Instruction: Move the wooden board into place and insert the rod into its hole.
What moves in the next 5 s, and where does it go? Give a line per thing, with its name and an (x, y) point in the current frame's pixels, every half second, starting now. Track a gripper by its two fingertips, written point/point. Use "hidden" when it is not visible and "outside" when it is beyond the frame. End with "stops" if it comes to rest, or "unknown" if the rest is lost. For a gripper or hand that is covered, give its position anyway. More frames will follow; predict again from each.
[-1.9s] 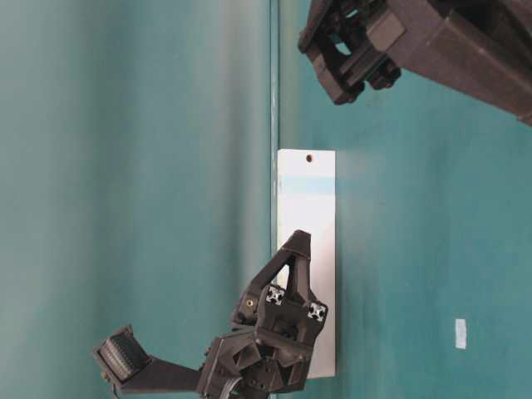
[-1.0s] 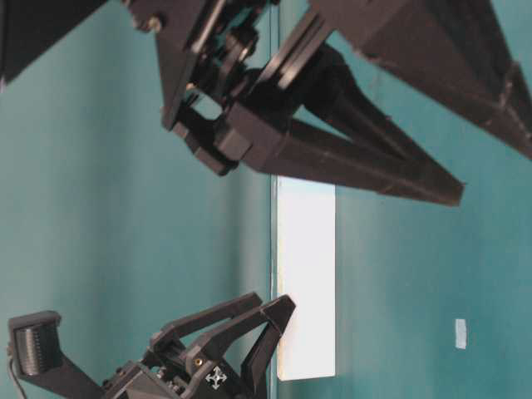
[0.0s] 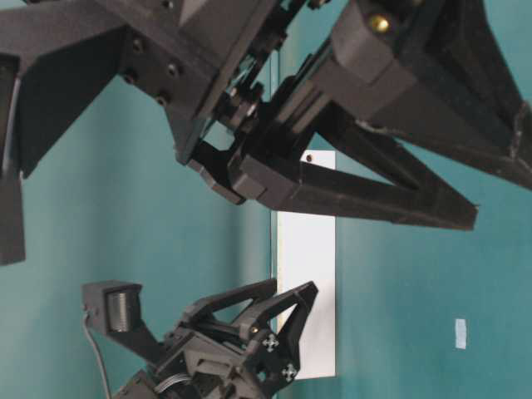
white wooden board: (307, 263) (307, 263) (307, 263) (299, 260) (290, 256) (282, 252) (304, 238) (325, 230) (369, 191) (397, 171) (413, 167)
left gripper: (315, 285)/(278, 282) (336, 279)/(294, 281) (339, 279)/(298, 283) (330, 272)/(295, 276) (320, 264)/(292, 269) (311, 256)/(289, 262) (339, 242)/(319, 249) (359, 244)/(338, 252) (406, 215)/(379, 227) (436, 199)/(406, 213) (453, 194)/(421, 210)
right gripper: (530, 190)/(475, 219) (530, 191)/(473, 219) (530, 198)/(468, 224) (530, 190)/(462, 220) (529, 183)/(456, 216) (527, 176)/(450, 212) (370, 122)/(315, 161) (366, 100)/(315, 140) (367, 98)/(316, 138) (370, 96)/(318, 137) (374, 94)/(321, 135)

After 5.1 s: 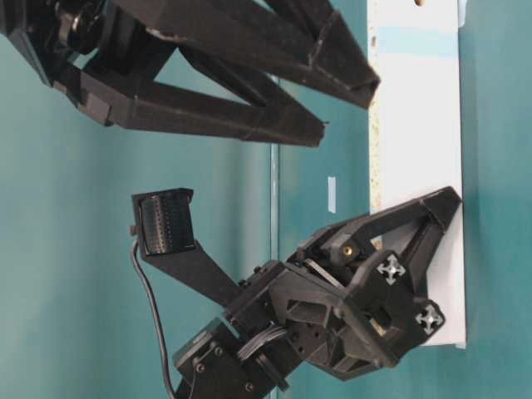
white wooden board: (416, 166) (418, 172) (419, 178) (421, 182) stops
left gripper: (457, 193)/(425, 209) (459, 199)/(426, 214) (460, 205)/(428, 220) (462, 216)/(429, 230) (466, 246)/(427, 255) (470, 277)/(426, 281) (473, 283)/(426, 286) stops
right gripper: (375, 93)/(322, 135) (383, 94)/(329, 135) (390, 95)/(337, 136) (396, 96)/(343, 136) outside outside outside outside outside outside outside

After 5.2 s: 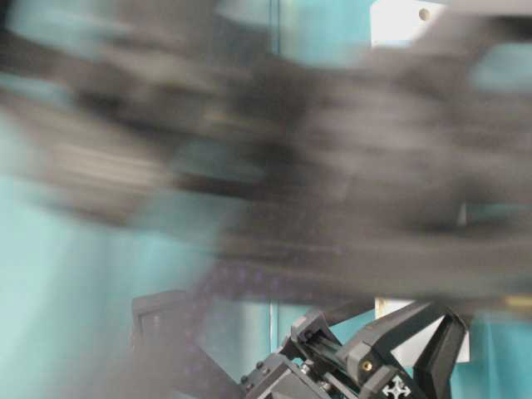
small wooden rod: hidden (335, 235) (276, 175) (274, 101) (274, 47) (302, 36) (335, 49) (354, 60) (366, 65) (365, 60) (374, 56)
left gripper: (476, 283)/(426, 286) (477, 284)/(426, 286) (465, 281)/(428, 288) stops
right gripper: outside (333, 277)/(327, 259) (266, 206)/(266, 194) (261, 125)/(260, 116) (257, 63)/(256, 55) (284, 49)/(284, 42) (317, 63)/(318, 55) (339, 76)/(340, 67) (350, 78)/(352, 70) (348, 68)/(351, 59) (363, 64)/(365, 55)

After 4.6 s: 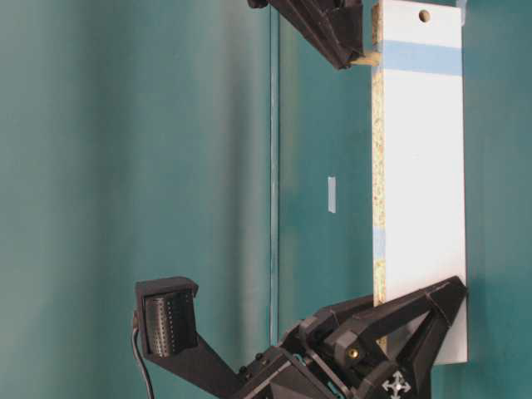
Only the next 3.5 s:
small wooden rod: (365, 59) (376, 55) stops
left gripper: (462, 282)/(431, 291) (462, 279)/(431, 289) (461, 278)/(430, 287) (462, 282)/(427, 289) (464, 287)/(424, 291) (446, 295)/(399, 288) (405, 314)/(367, 303) (382, 339)/(347, 326)
right gripper: (347, 66)/(351, 57) (367, 63)/(369, 55) (368, 62)/(370, 53) (366, 43)/(350, 51) (363, 24)/(330, 49) (352, 15)/(318, 44) (365, 9)/(330, 36) (384, 0)/(349, 22)

